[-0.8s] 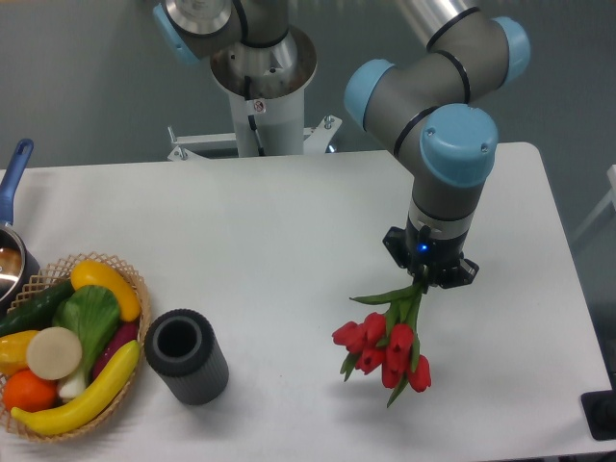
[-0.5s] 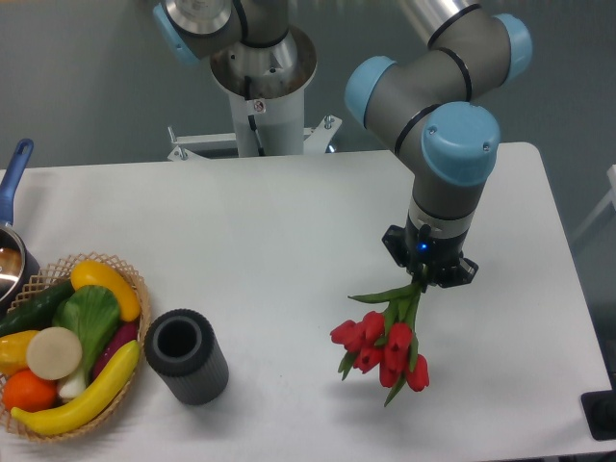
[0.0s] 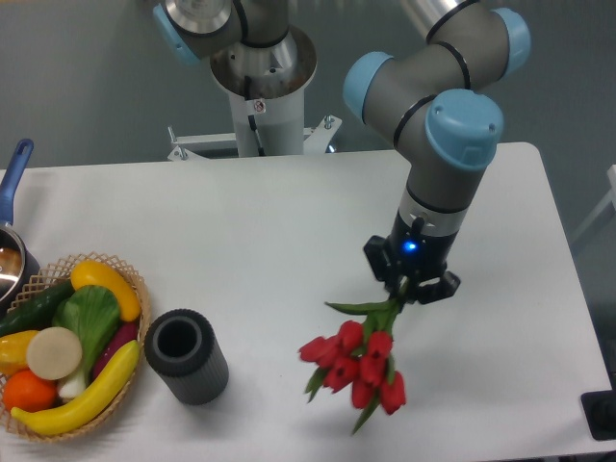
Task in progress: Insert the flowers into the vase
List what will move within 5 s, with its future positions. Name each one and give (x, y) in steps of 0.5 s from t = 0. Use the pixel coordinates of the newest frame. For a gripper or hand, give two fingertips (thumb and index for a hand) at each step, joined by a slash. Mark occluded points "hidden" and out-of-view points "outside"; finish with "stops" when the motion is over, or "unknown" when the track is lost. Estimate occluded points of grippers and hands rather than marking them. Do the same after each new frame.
red tulip bouquet: (357, 360) (282, 365) (191, 315) (128, 293) (107, 308) (114, 328) (127, 341) (138, 345) (150, 349) stops
human hand: outside outside outside outside outside outside outside outside outside (174, 460)/(152, 454) (194, 428)/(156, 419)
gripper: (394, 305)/(394, 305) (314, 325)/(314, 325) (235, 305)/(235, 305) (160, 296)/(160, 296) (141, 315)/(141, 315) (151, 334)/(150, 334) (157, 333)/(155, 330) (164, 341)/(159, 330) (183, 360)/(159, 314) (233, 361)/(197, 305) (328, 338)/(280, 290)

